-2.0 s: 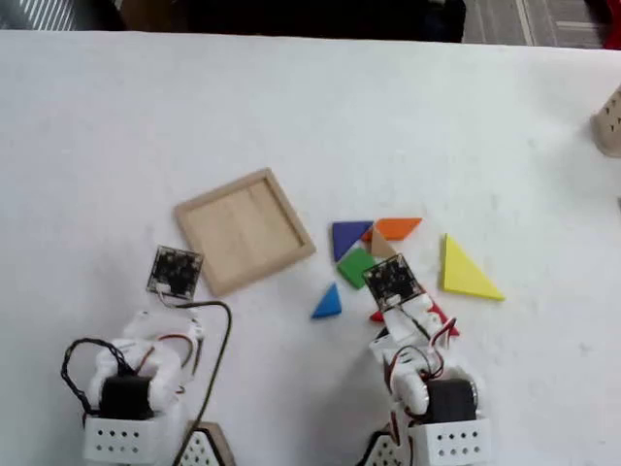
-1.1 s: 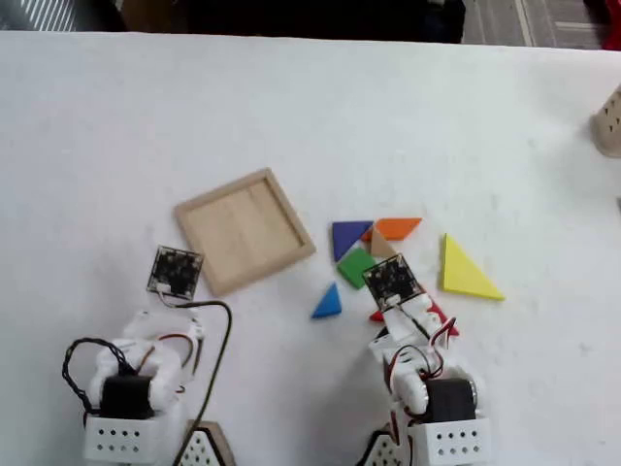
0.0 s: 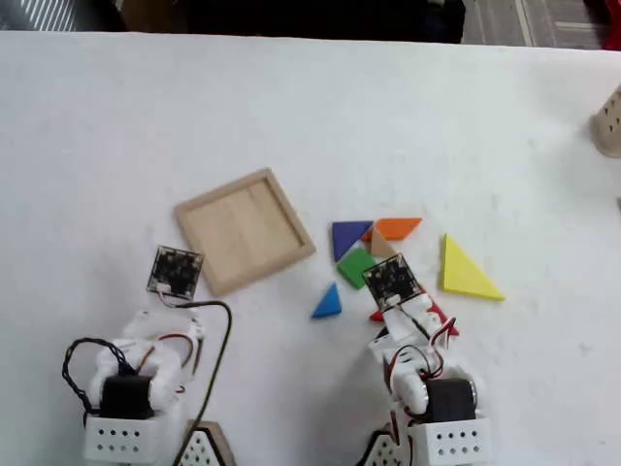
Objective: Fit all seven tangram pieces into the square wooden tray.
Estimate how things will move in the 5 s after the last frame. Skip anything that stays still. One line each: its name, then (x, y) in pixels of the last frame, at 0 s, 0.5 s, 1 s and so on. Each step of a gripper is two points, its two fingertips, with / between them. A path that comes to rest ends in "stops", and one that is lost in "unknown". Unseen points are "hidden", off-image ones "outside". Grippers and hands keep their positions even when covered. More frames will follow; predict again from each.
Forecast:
square wooden tray: (244, 231) (244, 231) (244, 231) (244, 231) (244, 231) (244, 231) (244, 252) (252, 269) (256, 274) (256, 274) (258, 269)
left gripper: (167, 316)/(179, 318) (167, 316)/(179, 318) (160, 291)/(190, 285) (157, 267)/(200, 257) (167, 243)/(204, 251) (176, 216)/(212, 236) (188, 221)/(207, 237) (202, 224)/(222, 246) (214, 228)/(237, 260) (254, 245)/(268, 261) (279, 247)/(288, 254)
right gripper: (391, 329)/(402, 323) (391, 329)/(402, 323) (414, 328)/(425, 324) (433, 326)/(444, 324) stops

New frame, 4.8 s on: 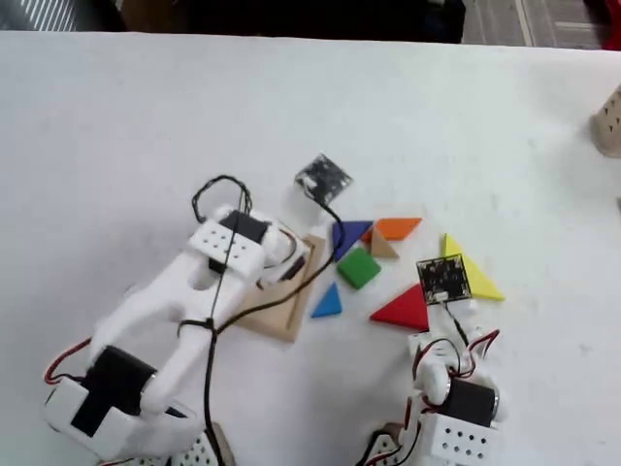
square wooden tray: (256, 274) (261, 261) (265, 249) (265, 245) (264, 242) (263, 241) stops
left gripper: (278, 254)/(287, 262) (280, 235)/(290, 242) (283, 216)/(293, 221) (255, 217)/(266, 222) (227, 218)/(239, 224) (207, 219)/(222, 227) (202, 219)/(220, 233) (198, 219)/(219, 239) (184, 243)/(202, 249) (142, 282)/(155, 283) (142, 282)/(155, 283)
right gripper: (431, 326)/(442, 324) (434, 327)/(445, 325) (437, 327)/(448, 325) (437, 327)/(448, 325) (437, 327)/(448, 325) (437, 327)/(449, 325) (438, 328)/(450, 326) (439, 328)/(450, 326) (444, 313)/(456, 311) (427, 296)/(439, 292) (395, 251)/(408, 251)

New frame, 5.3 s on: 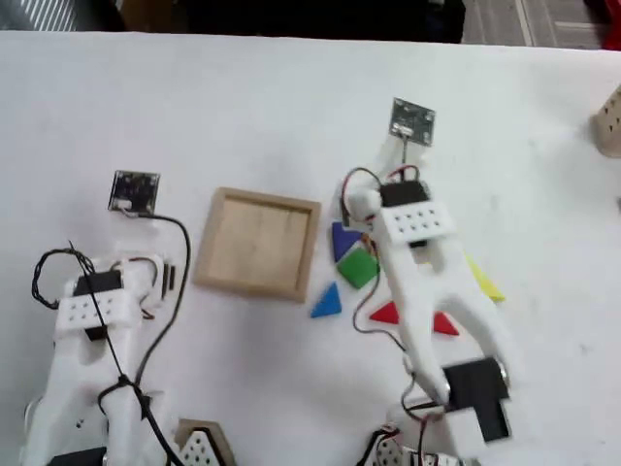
purple triangle: (347, 236) hidden (353, 246) (354, 246) (355, 245) (359, 243) (352, 237) (343, 231) hidden (276, 232) (276, 232)
small tan triangle: (381, 246) hidden hidden hidden hidden hidden hidden (400, 252) (400, 252) hidden (400, 252)
right gripper: (376, 224)/(389, 226) (337, 228)/(349, 231) (346, 229)/(358, 232) (347, 236)/(363, 240) (342, 236)/(364, 240) (343, 243)/(376, 245) (339, 239)/(368, 239) (303, 240)/(330, 230) (261, 248)/(289, 228) (302, 246)/(335, 224) (383, 268)/(423, 251)

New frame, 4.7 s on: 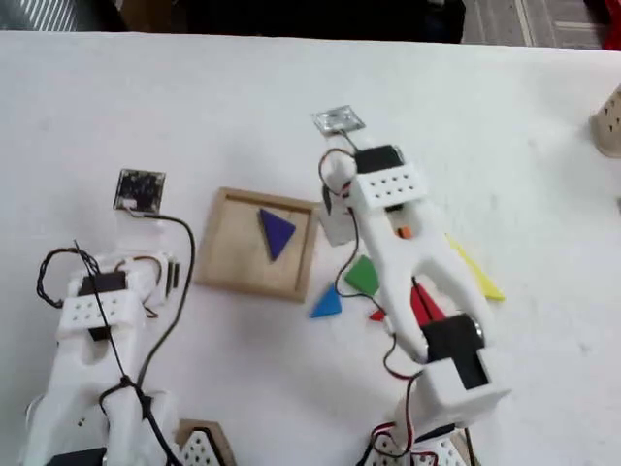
purple triangle: (276, 232) (276, 232) (276, 232) (276, 232) (276, 232) (294, 217) (294, 217) hidden hidden hidden hidden
left gripper: (145, 280)/(158, 282) (149, 278)/(163, 281) (199, 265)/(212, 269) (239, 255)/(250, 260) (269, 244)/(280, 250) (277, 235)/(288, 241) (273, 226)/(283, 231) (291, 225)/(301, 231) (288, 223)/(298, 228) (250, 220)/(261, 224) (222, 215)/(234, 218)
right gripper: (333, 244)/(367, 223) (417, 283)/(460, 270) (435, 331)/(472, 321) (441, 350)/(476, 344) (440, 351)/(475, 346) (438, 351)/(473, 345) stops

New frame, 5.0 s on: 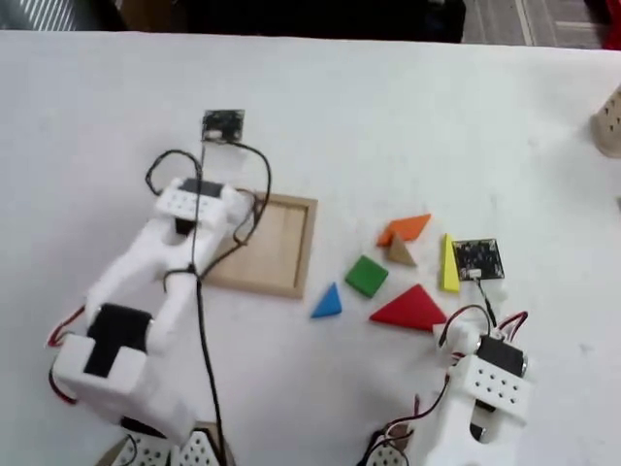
small tan triangle: (400, 252) (400, 252) (400, 252) (400, 252) (400, 252) (400, 252) (392, 267) (388, 274) stops
left gripper: (222, 215)/(234, 218) (216, 228)/(228, 232) (165, 261)/(177, 262) (134, 283)/(148, 282) stops
right gripper: (436, 352)/(470, 345) (434, 352)/(468, 343) (434, 351)/(468, 343) (430, 312)/(469, 303) (415, 276)/(458, 268) (393, 258)/(438, 253) (379, 265)/(421, 248) (375, 266)/(414, 234) (384, 259)/(410, 220) (392, 249)/(407, 214) (394, 236)/(408, 212)

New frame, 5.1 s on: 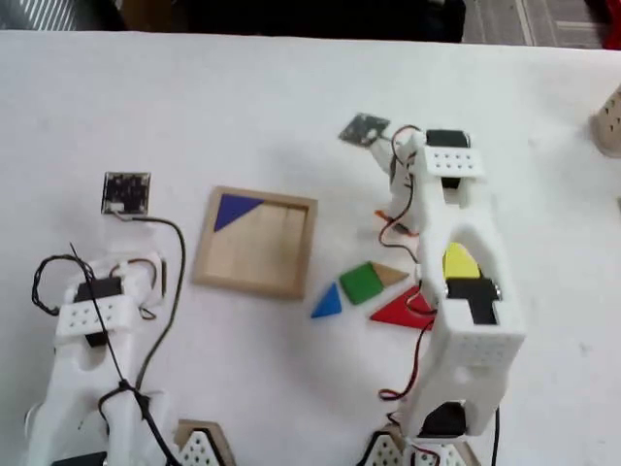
orange parallelogram: (400, 222) (336, 239) (272, 256) (274, 256) (275, 256) (275, 256) (274, 250) (272, 241) (271, 233) (271, 231) (277, 214)
left gripper: (137, 282)/(150, 282) (137, 284)/(151, 284) (138, 286)/(151, 286) (138, 286)/(151, 286) (149, 285)/(162, 286) (204, 278)/(216, 283) (241, 268)/(252, 274) (249, 256)/(260, 262) (257, 247)/(268, 252) (244, 254)/(255, 260) (252, 230)/(263, 235)
right gripper: (395, 233)/(408, 212) (327, 251)/(342, 228) (260, 270)/(276, 245) (325, 273)/(346, 244) (390, 304)/(420, 281) (435, 338)/(468, 322) (446, 348)/(478, 332) stops

